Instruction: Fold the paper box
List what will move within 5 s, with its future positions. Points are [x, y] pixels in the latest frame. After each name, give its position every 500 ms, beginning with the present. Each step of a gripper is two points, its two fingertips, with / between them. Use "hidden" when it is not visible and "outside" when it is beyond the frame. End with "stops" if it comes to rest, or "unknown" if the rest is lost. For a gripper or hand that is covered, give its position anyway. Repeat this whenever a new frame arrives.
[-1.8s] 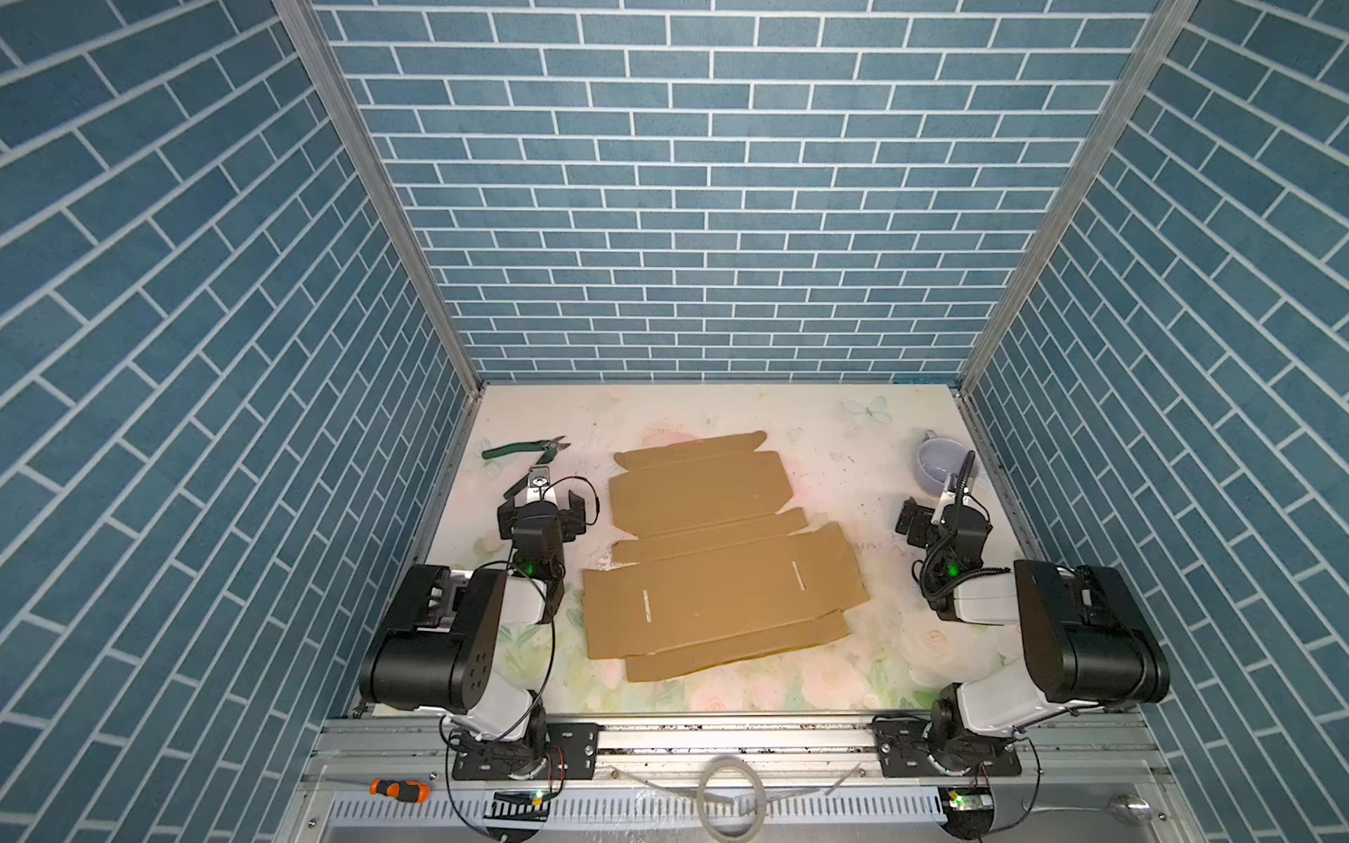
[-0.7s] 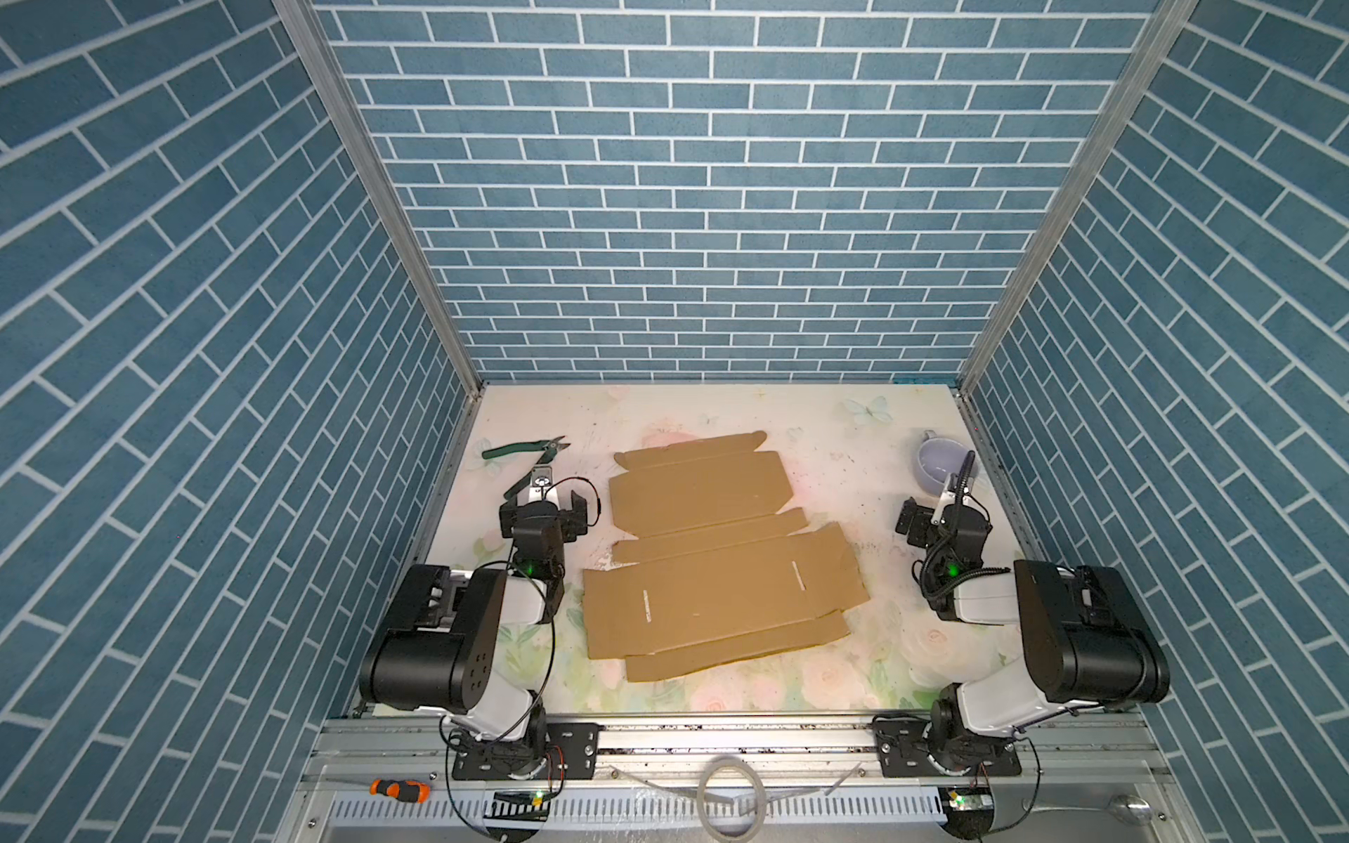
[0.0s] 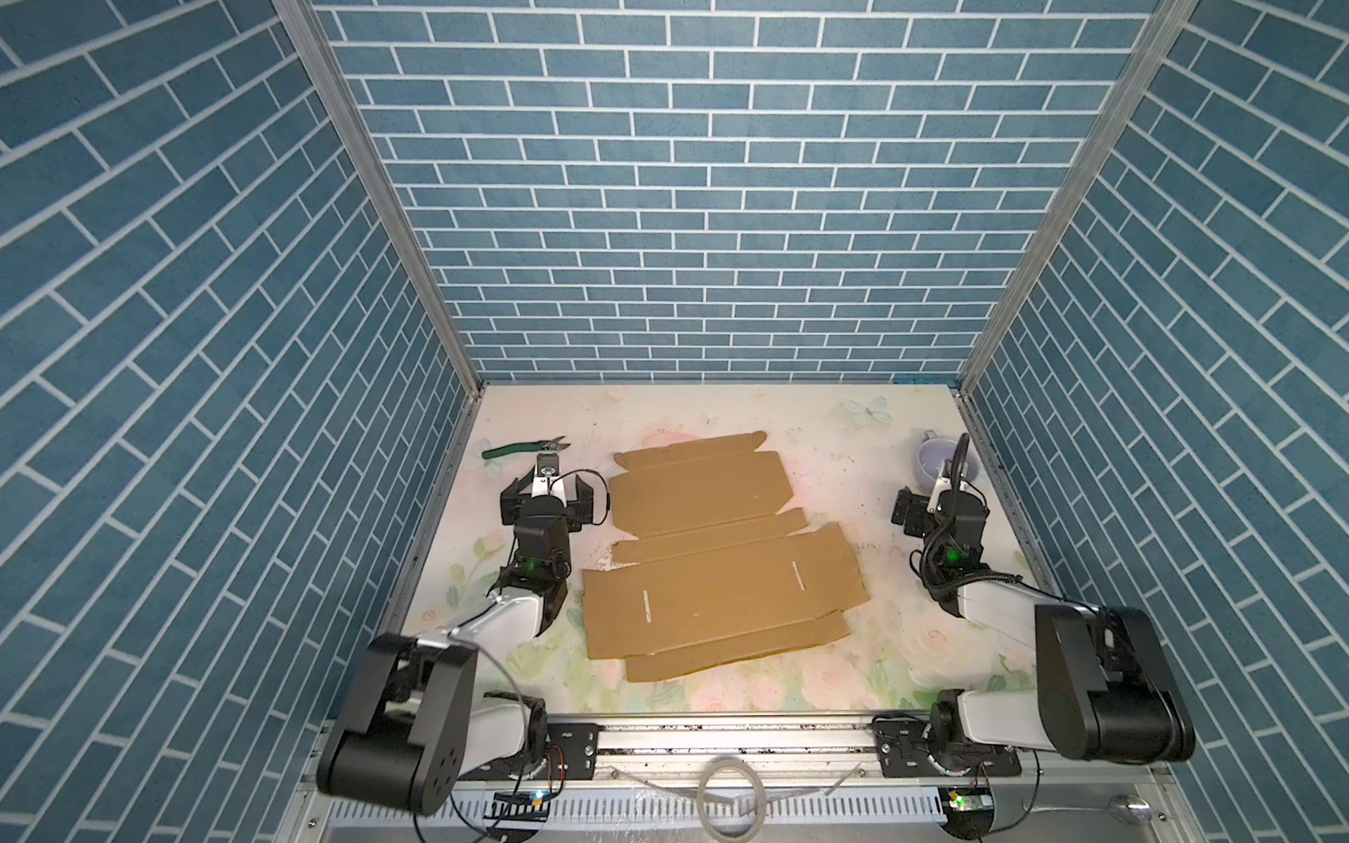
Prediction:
brown cardboard box: [715, 563] [715, 563] [715, 563] [723, 559] [736, 548] [736, 528] [729, 510] stops
robot's left gripper: [518, 481]/[575, 479] [499, 482]/[553, 459] [547, 573]/[594, 555] [583, 613]/[622, 601] [622, 580]/[647, 575] [637, 590]/[652, 587] [633, 601]/[656, 597] [614, 539]/[652, 539] [591, 542]/[632, 533] [636, 578]/[645, 574] [670, 590]/[675, 587]
robot's right gripper: [907, 490]/[960, 501] [884, 484]/[923, 499] [855, 546]/[889, 565] [837, 561]/[859, 575] [836, 542]/[847, 548] [836, 510]/[845, 515] [829, 492]/[841, 497] [851, 492]/[888, 508] [803, 544]/[831, 571] [774, 554]/[793, 582] [785, 560]/[794, 574]

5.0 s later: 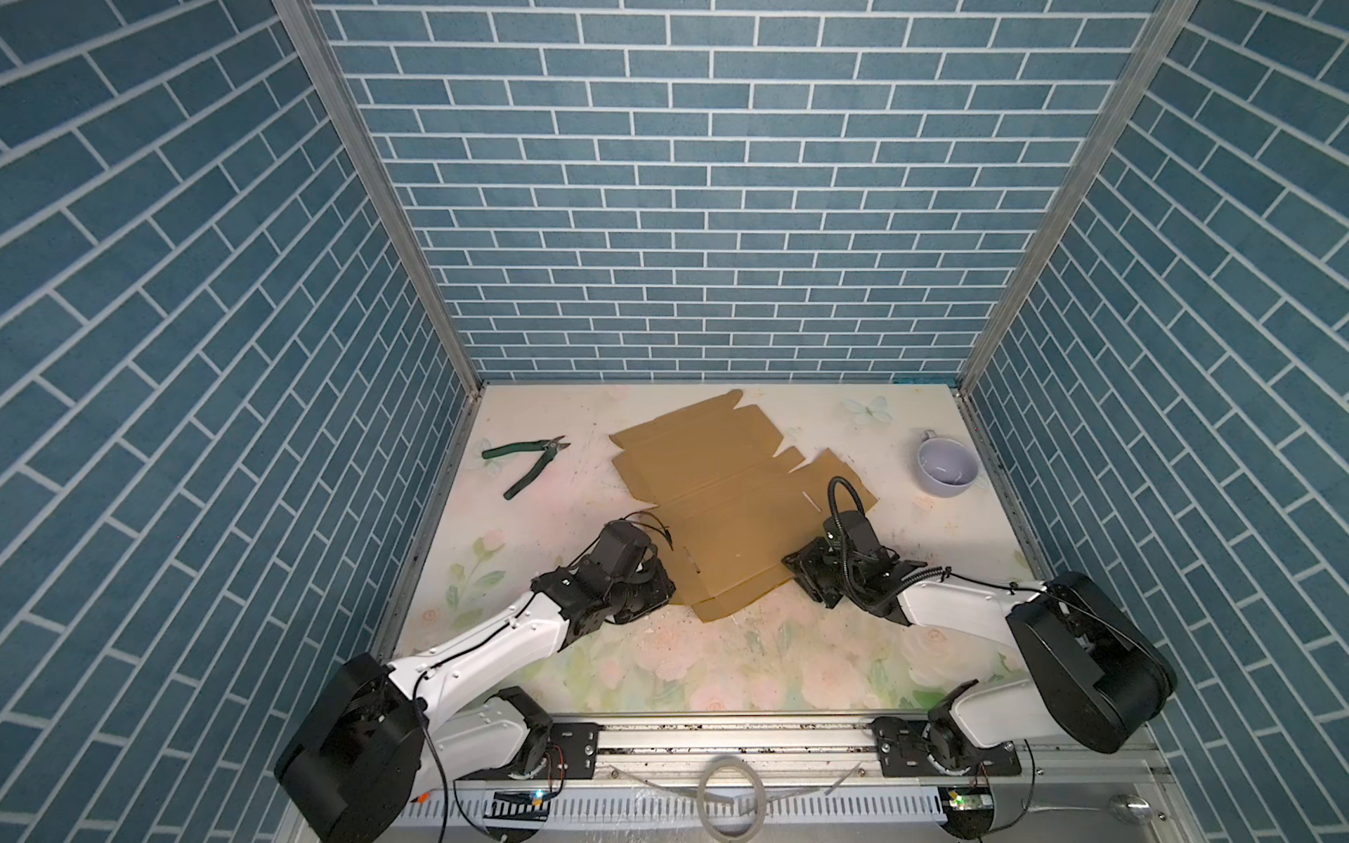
brown cardboard box: [736, 506] [710, 534] [713, 544] [735, 541] [752, 540] [758, 538] [753, 537] [746, 540] [739, 536] [731, 532] [748, 535]
robot's left gripper: [670, 590]/[675, 587] [660, 578]/[685, 572] [656, 511]/[684, 508] [665, 423]/[697, 436] [696, 401]/[719, 421] [708, 389]/[730, 408] [748, 387]/[764, 399] [751, 379]/[764, 392] [761, 417]/[768, 425] [773, 422]/[778, 425] [731, 415]/[744, 426]
robot's right gripper: [785, 560]/[794, 574] [801, 536]/[803, 537] [812, 508]/[814, 508] [827, 481]/[830, 480] [827, 478]/[829, 477] [828, 472]/[830, 471] stops

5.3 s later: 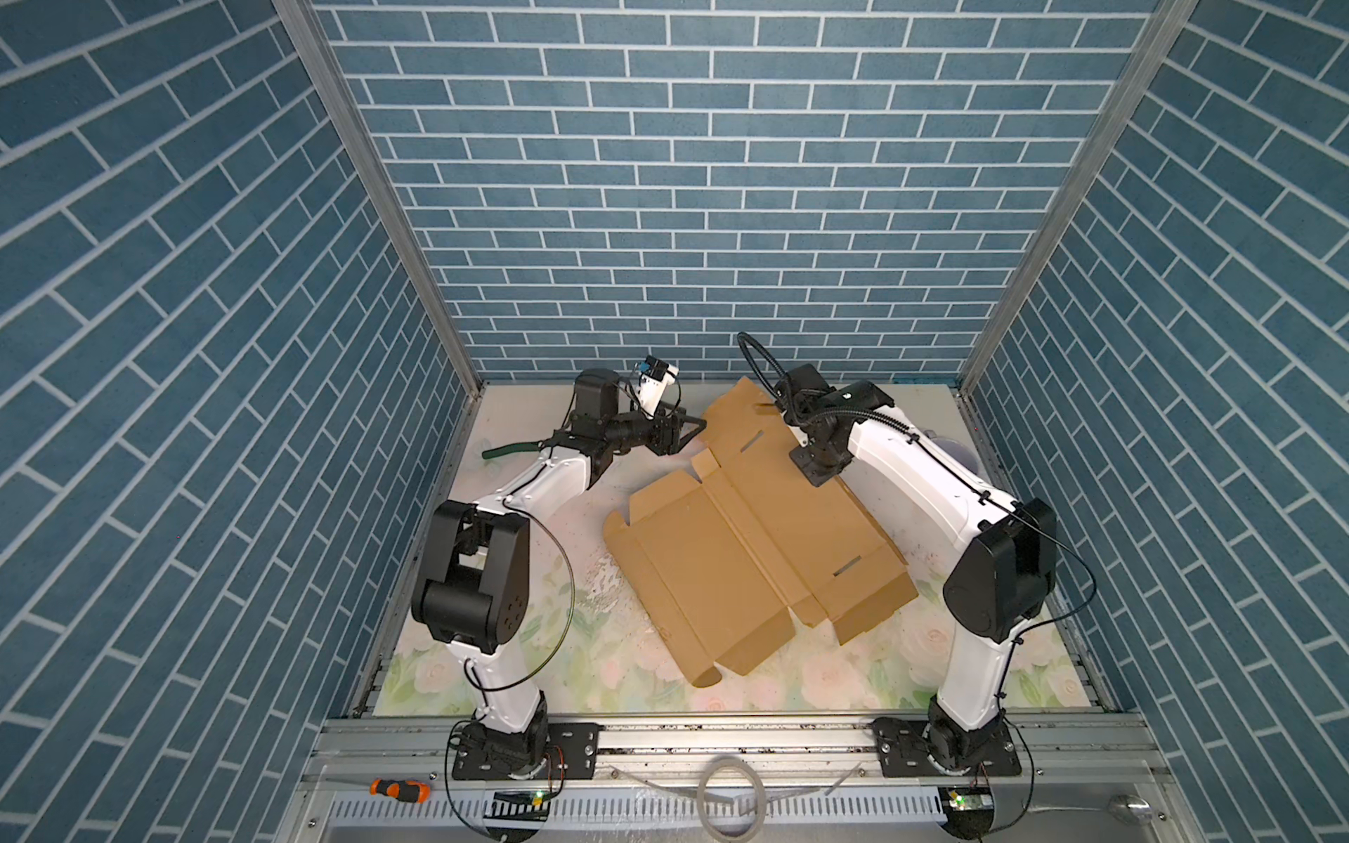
robot's left gripper: [686, 410]/[705, 422] [693, 465]/[710, 471] [710, 468]/[715, 471] [724, 491]/[729, 495] [720, 491]/[731, 502] [694, 448]/[719, 468] [676, 414]/[702, 431] [701, 414]/[712, 426] [712, 422]/[713, 422] [713, 411]/[714, 411] [714, 423]/[715, 423]
robot's right gripper: [825, 463]/[826, 462] [824, 462]/[825, 461] [823, 462]/[824, 461] [823, 467]/[824, 466] [823, 471]/[824, 470] [822, 467]/[823, 466] [815, 464]/[816, 462] [812, 464]/[813, 463] [800, 476]/[811, 465] [812, 497]/[829, 483] [809, 495]/[818, 490]

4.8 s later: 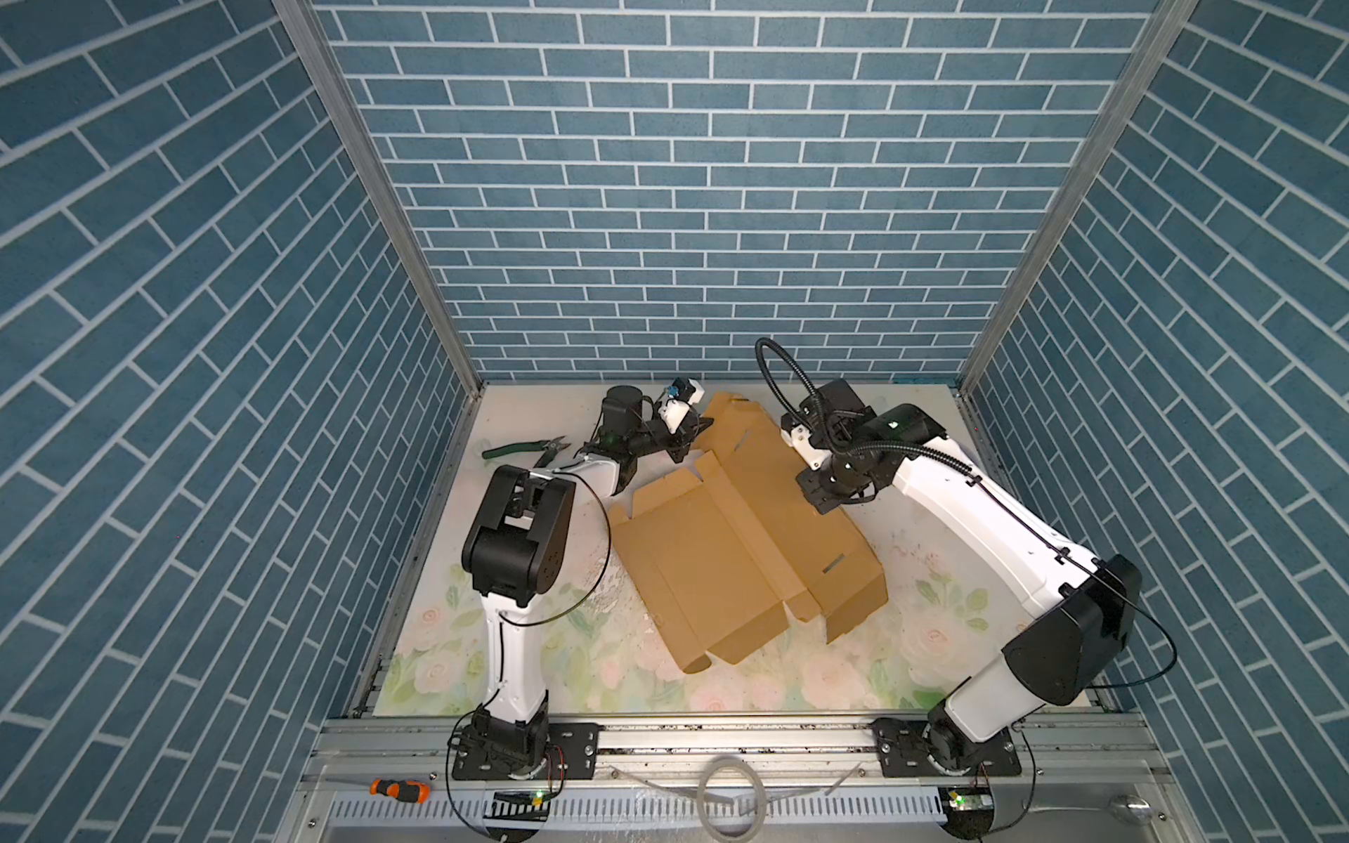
brown cardboard box: [750, 533] [733, 538] [719, 548] [725, 550] [729, 550] [716, 553] [701, 556] [693, 556] [695, 558] [705, 557] [717, 554]
robot's left gripper: [712, 419]/[712, 419] [717, 428]/[717, 429] [720, 442]/[720, 442] [717, 445]/[717, 446] [716, 444]/[717, 445] [717, 447]/[718, 447] [720, 451]/[721, 452] [723, 453]/[723, 453] [722, 454]/[723, 454] [706, 453]/[707, 453] [703, 451]/[704, 451]
robot's right gripper: [808, 497]/[825, 486] [808, 495]/[811, 493] [782, 504]/[797, 497] [780, 478]/[796, 481] [790, 466]/[793, 470] [781, 480]/[789, 485] [770, 488]/[789, 494] [761, 483]/[784, 487] [761, 480]/[785, 482] [745, 497]/[771, 497] [759, 482]/[786, 472]

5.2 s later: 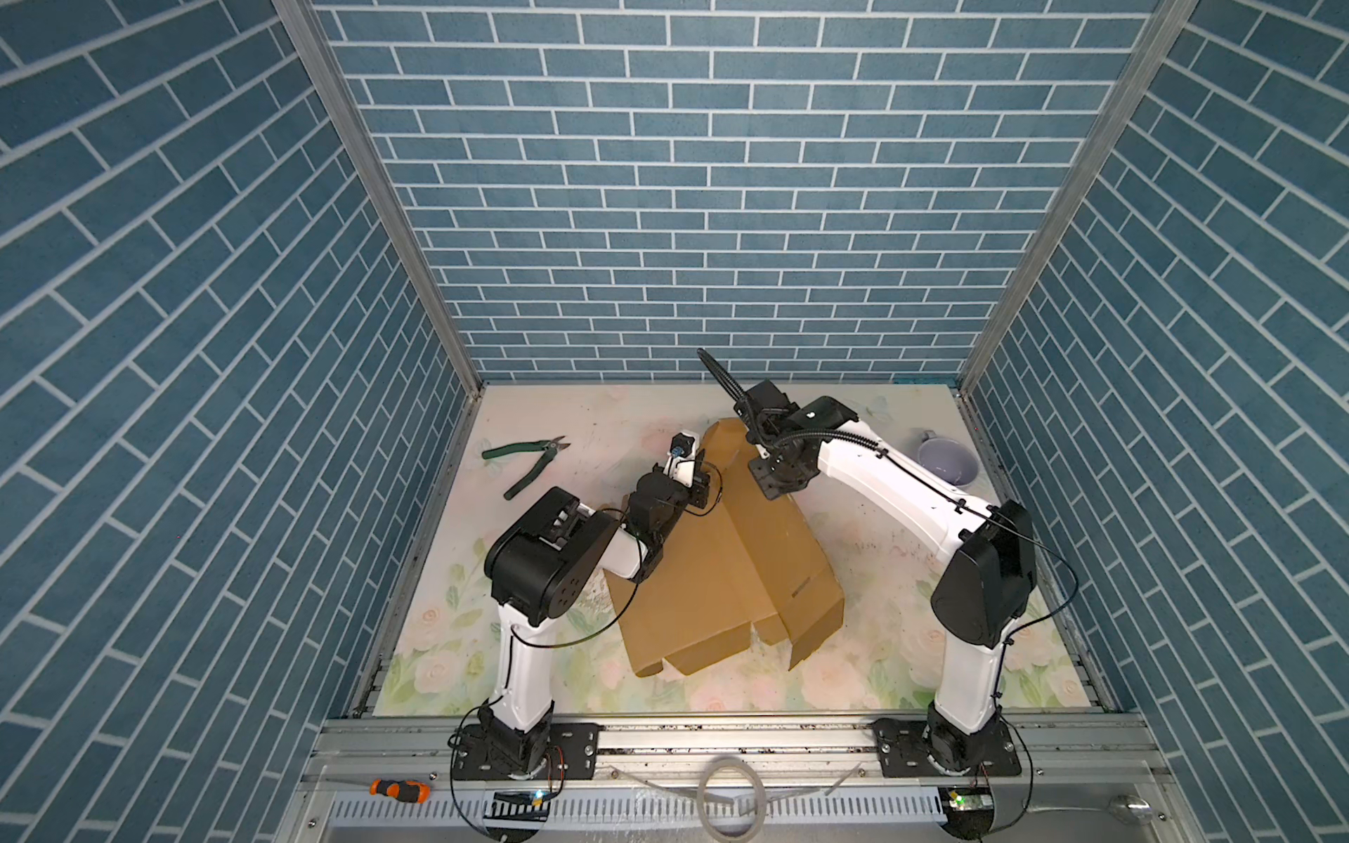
robot's left gripper: [702, 450]/[703, 451] [704, 450]/[705, 451] [699, 451]/[700, 452] [682, 435]/[684, 435] [673, 437]/[687, 442] [652, 423]/[670, 434] [612, 411]/[629, 420] [618, 421]/[633, 427] [647, 447]/[660, 457] [651, 455]/[664, 469] [665, 455]/[676, 468]
robot's right gripper: [768, 483]/[790, 471] [767, 482]/[781, 467] [768, 471]/[769, 470] [755, 449]/[755, 448] [750, 459]/[750, 458] [739, 455]/[739, 455] stops

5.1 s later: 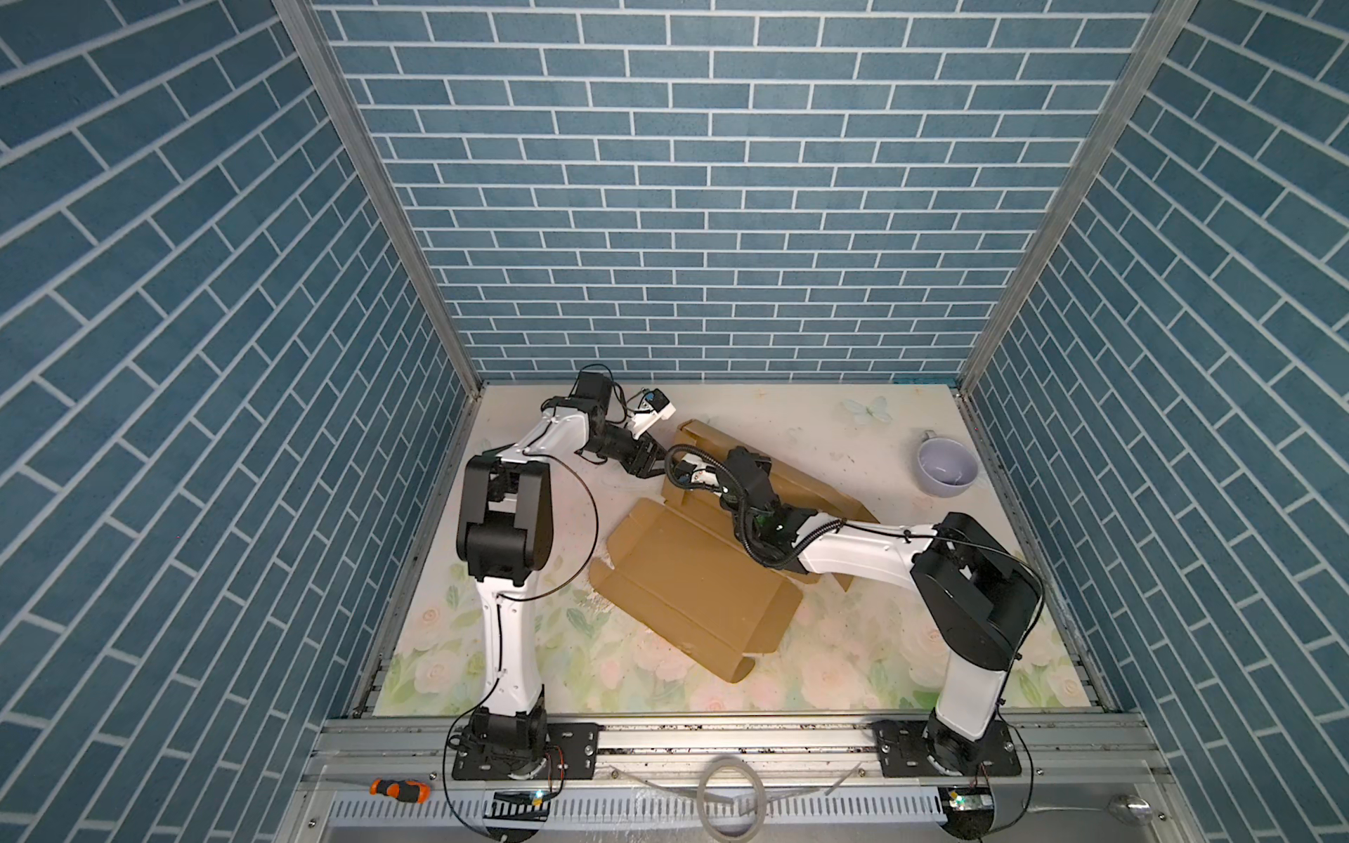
robot's left gripper: [668, 455]/[679, 467] [670, 450]/[683, 461] [674, 449]/[685, 459] [676, 447]/[690, 460] [681, 438]/[696, 453] [690, 439]/[700, 449] [680, 441]/[683, 444] [680, 443]/[689, 449] [682, 446]/[691, 452] [683, 448]/[689, 453] [678, 450]/[694, 464]
robot's right gripper: [738, 449]/[739, 448] [742, 452]/[742, 451] [742, 452]/[742, 451] [743, 451]/[743, 450] [743, 451]/[743, 450] [739, 451]/[739, 450] [723, 456]/[724, 455] [722, 462]/[722, 462] [724, 466]/[724, 466] stops

